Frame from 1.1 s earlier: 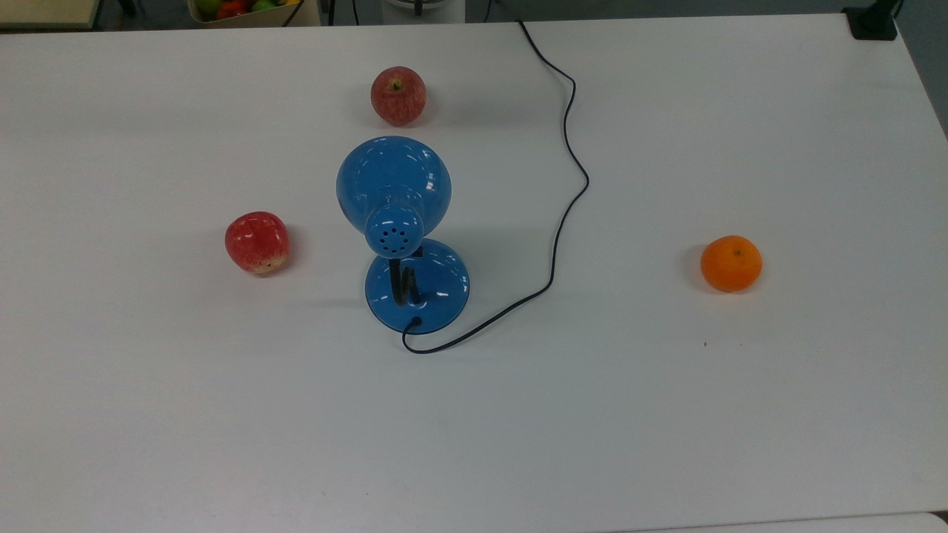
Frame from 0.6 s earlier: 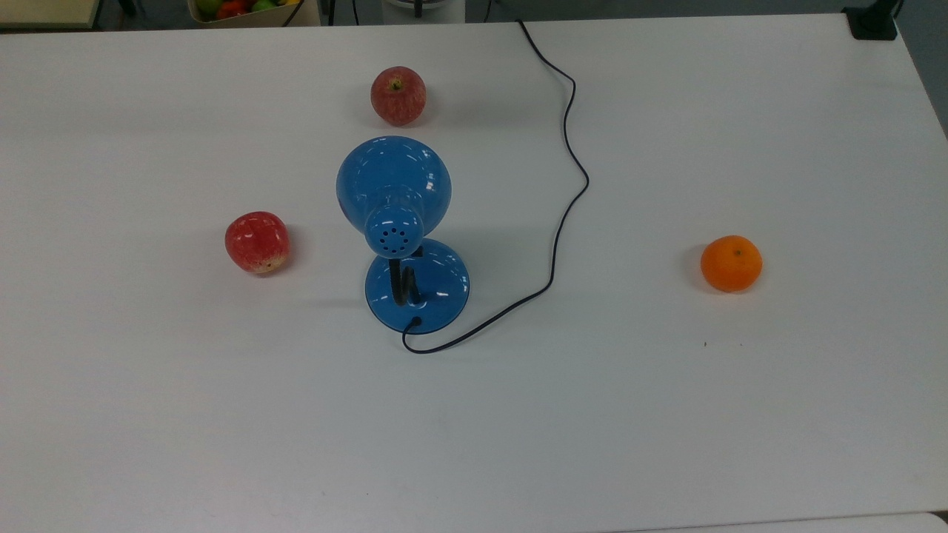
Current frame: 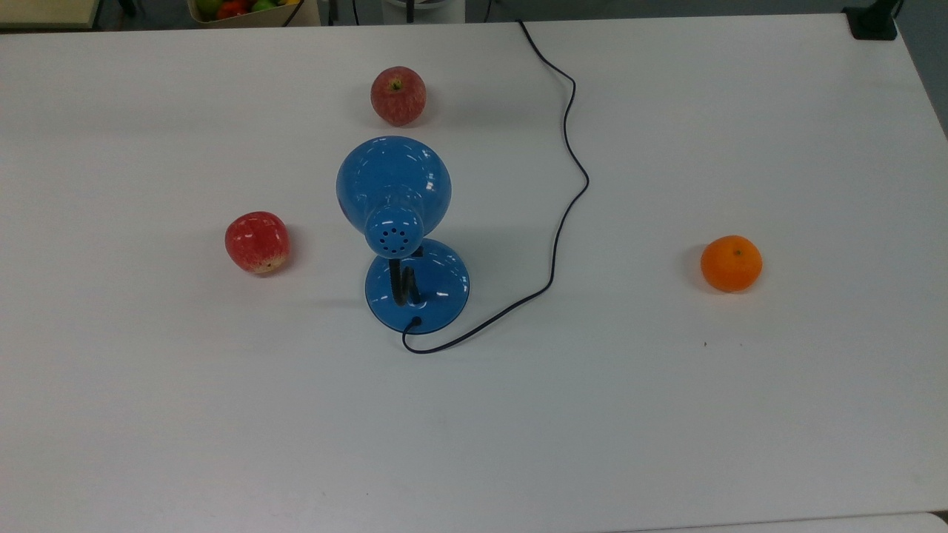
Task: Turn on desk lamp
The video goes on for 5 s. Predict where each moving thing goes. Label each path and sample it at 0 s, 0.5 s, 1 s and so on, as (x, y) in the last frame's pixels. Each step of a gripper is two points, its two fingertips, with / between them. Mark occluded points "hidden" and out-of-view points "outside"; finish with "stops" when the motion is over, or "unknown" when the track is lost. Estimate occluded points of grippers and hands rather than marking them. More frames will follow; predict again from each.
black robot gripper: (407, 22)/(412, 22) (370, 28)/(377, 28) (379, 62)/(386, 62) (392, 140)/(399, 140) (403, 199)/(410, 199) (411, 236)/(418, 236) (414, 250)/(421, 250) (415, 257)/(423, 257) (416, 260)/(424, 260) (416, 263)/(424, 263) (414, 239)/(422, 239)

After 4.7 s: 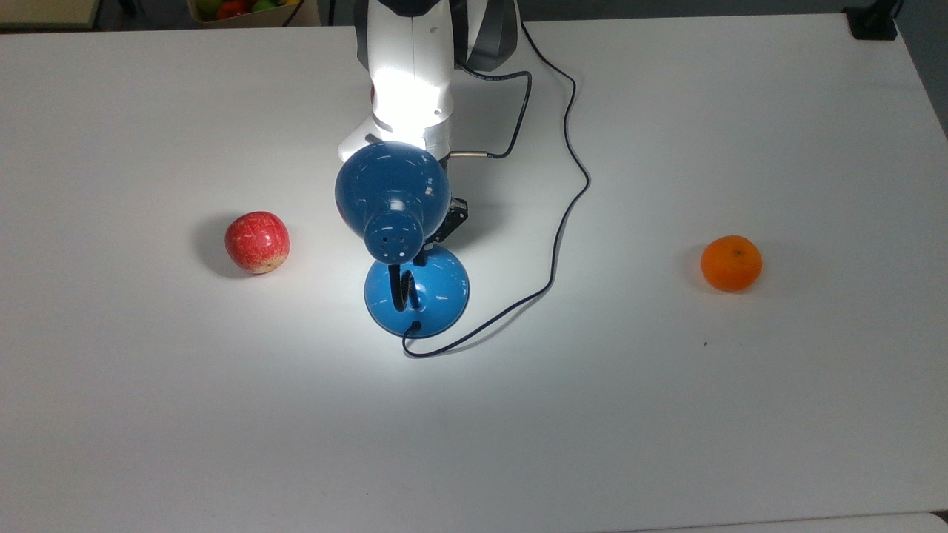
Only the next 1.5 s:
black robot gripper: (416, 265)/(424, 265) (413, 222)/(421, 222) (409, 174)/(416, 174) (385, 62)/(397, 62)

